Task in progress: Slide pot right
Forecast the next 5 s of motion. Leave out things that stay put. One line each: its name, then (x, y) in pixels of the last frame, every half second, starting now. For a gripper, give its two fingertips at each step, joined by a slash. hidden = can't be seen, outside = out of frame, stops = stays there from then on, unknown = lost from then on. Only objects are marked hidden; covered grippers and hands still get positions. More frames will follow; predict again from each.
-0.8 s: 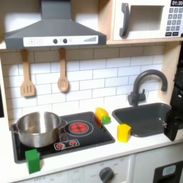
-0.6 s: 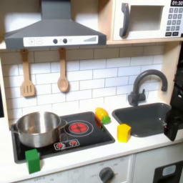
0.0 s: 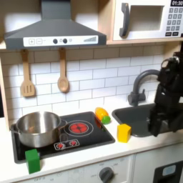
stainless steel pot: (39, 129) (39, 129) (39, 129) (39, 129) (39, 129) (39, 129) (39, 129) (39, 129) (39, 129) (39, 129) (44, 126)
gripper: (153, 134)/(168, 130) (130, 127)/(144, 123) (113, 122)/(127, 119) (94, 117)/(108, 113) (74, 116)/(88, 112) (58, 114)/(71, 109) (46, 116)/(59, 111) (38, 119)/(52, 114) (37, 121)/(51, 117) (36, 127)/(50, 122) (42, 132)/(55, 128)

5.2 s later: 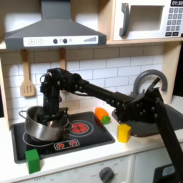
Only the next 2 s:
stainless steel pot: (46, 124) (56, 125) (63, 125) (80, 125) (90, 126)
gripper: (45, 132)/(58, 127) (55, 128)/(68, 124) (63, 127)/(76, 123) (79, 128)/(93, 124) (88, 128)/(102, 124)

